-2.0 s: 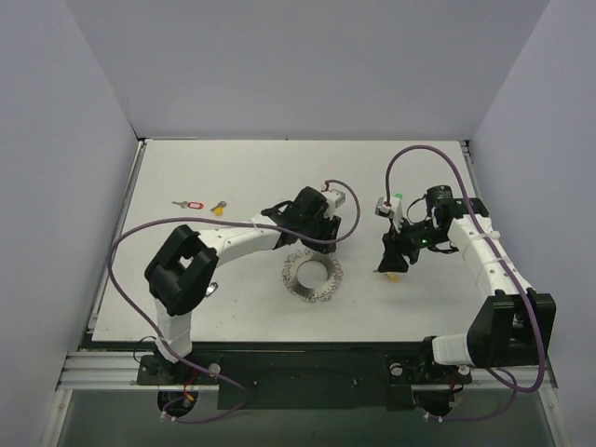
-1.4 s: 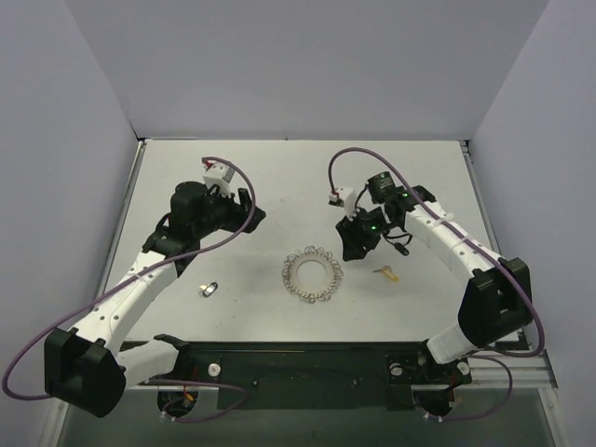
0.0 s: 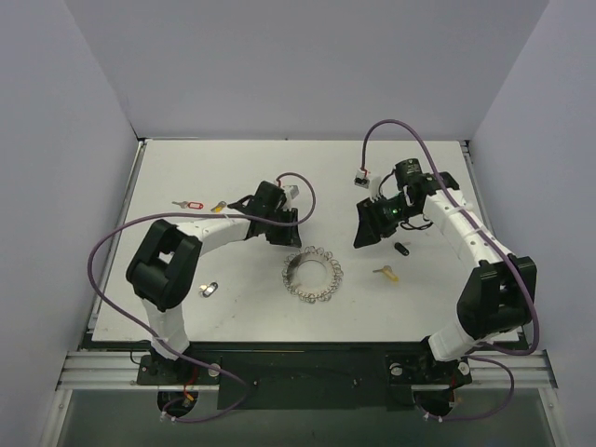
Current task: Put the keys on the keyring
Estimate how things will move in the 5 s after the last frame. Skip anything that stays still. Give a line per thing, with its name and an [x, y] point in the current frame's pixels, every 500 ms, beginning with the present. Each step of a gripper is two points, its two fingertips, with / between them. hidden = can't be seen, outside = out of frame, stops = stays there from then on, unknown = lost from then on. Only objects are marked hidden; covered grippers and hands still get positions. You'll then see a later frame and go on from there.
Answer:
metal disc with keyrings: [312, 274] [312, 274] [313, 274] [313, 265] [311, 240] [333, 277] [338, 279] [341, 283] [344, 287] stops
robot's left gripper: [293, 245]/[300, 246] [293, 250]/[298, 250] [299, 254]/[299, 254] [306, 238]/[306, 238] [317, 230]/[317, 230] [335, 259]/[335, 259] [342, 269]/[342, 269] [345, 270]/[345, 270] stops
robot's right gripper: [355, 246]/[362, 241] [355, 244]/[361, 239] [355, 244]/[361, 239] [357, 252]/[362, 245] [363, 270]/[358, 246] [356, 279]/[352, 262] [352, 273]/[350, 262] [350, 277]/[348, 268] [349, 275]/[348, 270] stops

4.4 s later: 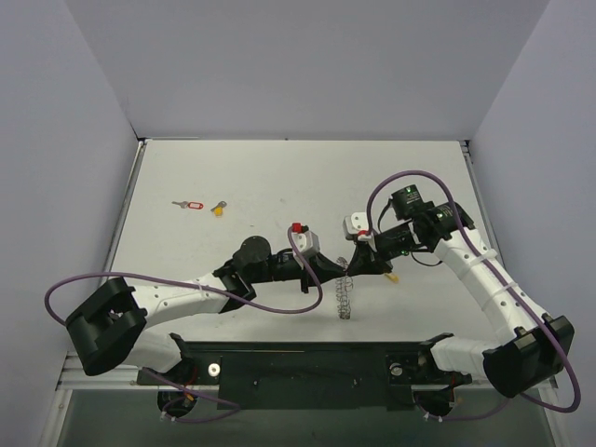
robot's left gripper: [346, 272]/[346, 272] [346, 272]/[346, 272] [347, 269]/[348, 273] [341, 266]/[343, 275] [336, 263]/[338, 274] [352, 272]/[353, 281] [354, 276]/[354, 276] [350, 277]/[350, 277] [346, 276]/[346, 276] [345, 274]/[345, 274] [344, 267]/[344, 267]
robot's right gripper: [347, 275]/[347, 271] [348, 272]/[348, 269] [351, 269]/[351, 267] [353, 269]/[353, 266] [358, 277]/[357, 274] [359, 277]/[359, 274] [359, 277]/[359, 274] [363, 280]/[361, 261] [360, 269]/[356, 256] [357, 270]/[352, 259] [364, 271]/[362, 260]

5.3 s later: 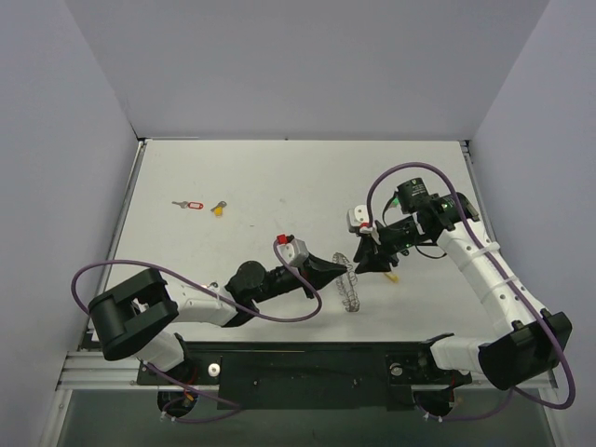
metal disc with keyrings: [346, 282] [345, 283] [343, 282] [344, 284] [360, 286] [361, 286] [359, 286] [360, 287] [352, 288] [344, 286] [347, 283]
robot's left gripper: [346, 268]/[346, 268] [346, 269]/[346, 269] [346, 268]/[346, 268] [346, 269]/[346, 269] [338, 260]/[341, 271] [344, 268]/[348, 278] [355, 263]/[359, 272] [360, 266]/[363, 274] [360, 271]/[360, 271] [345, 266]/[345, 266] [346, 264]/[346, 264]
robot's right gripper: [356, 270]/[354, 261] [353, 267]/[351, 261] [351, 270]/[349, 265] [350, 271]/[350, 268] [365, 274]/[365, 271] [367, 275]/[366, 272] [365, 274]/[365, 271] [365, 274]/[364, 271] [366, 278]/[363, 267] [368, 265]/[363, 250] [356, 267]/[353, 260]

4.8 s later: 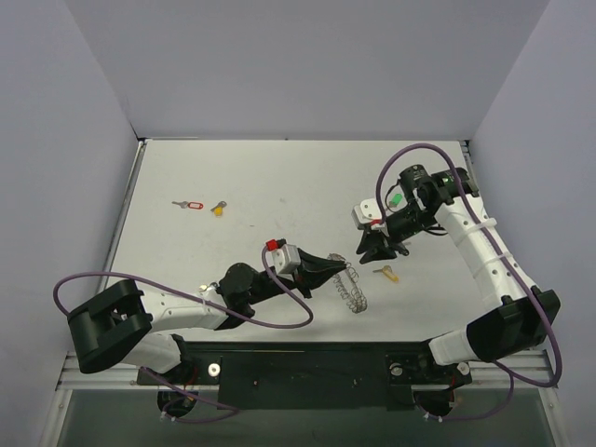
robot's right gripper: [359, 262]/[356, 254] [353, 270]/[349, 262] [353, 275]/[348, 265] [352, 274]/[349, 266] [351, 271]/[350, 268] [352, 274]/[351, 271] [353, 271]/[352, 268] [354, 270]/[354, 267] [354, 271]/[354, 268] stops

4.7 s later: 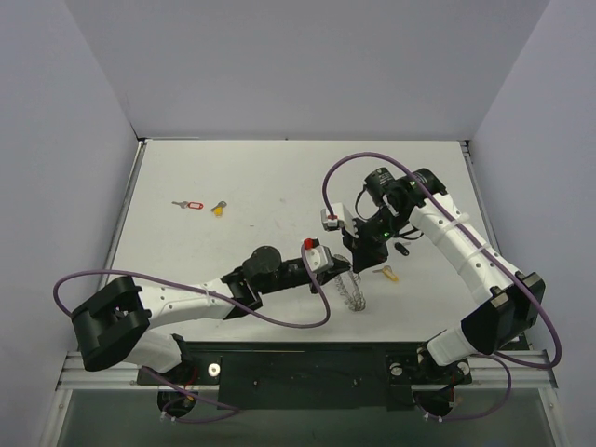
metal disc with keyrings: [348, 283] [340, 286] [333, 288] [334, 292] [334, 295] [337, 296] [338, 294] [337, 290] [336, 289] [338, 288] [348, 274]
robot's left gripper: [350, 266]/[350, 266] [340, 277]/[340, 277] [335, 268]/[335, 268] [338, 275]/[338, 275] [338, 275]/[338, 275] [338, 274]/[338, 274] [337, 273]/[337, 273] [337, 273]/[337, 273] [337, 273]/[337, 273] [325, 256]/[329, 267] [327, 258]/[332, 270]
robot's right gripper: [354, 272]/[354, 269] [358, 273]/[355, 257] [355, 275]/[349, 262] [349, 275]/[345, 268] [346, 275]/[343, 268] [343, 277]/[340, 272] [343, 278]/[339, 273] [342, 277]/[339, 274] [341, 277]/[339, 275] [346, 279]/[345, 276] [354, 259]/[353, 257]

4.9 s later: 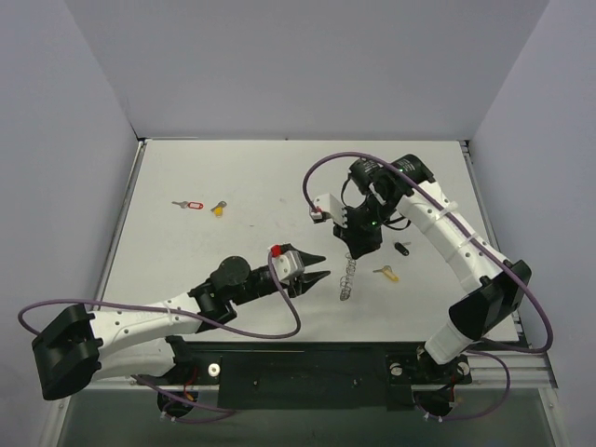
robot's left gripper: [325, 258]/[330, 270] [340, 256]/[343, 263] [346, 255]/[348, 262] [348, 258]/[350, 263] [349, 258]/[350, 262] [350, 260]/[350, 260] [344, 264]/[344, 264] [339, 258]/[339, 258] stops
robot's right gripper: [353, 258]/[353, 256] [354, 262]/[354, 260] [353, 263]/[353, 260] [353, 263]/[353, 261] [354, 264]/[354, 262] [354, 265]/[354, 262] [359, 265]/[359, 258] [355, 273]/[352, 258] [347, 265]/[345, 254] [352, 265]/[349, 253] [347, 262]/[345, 256]

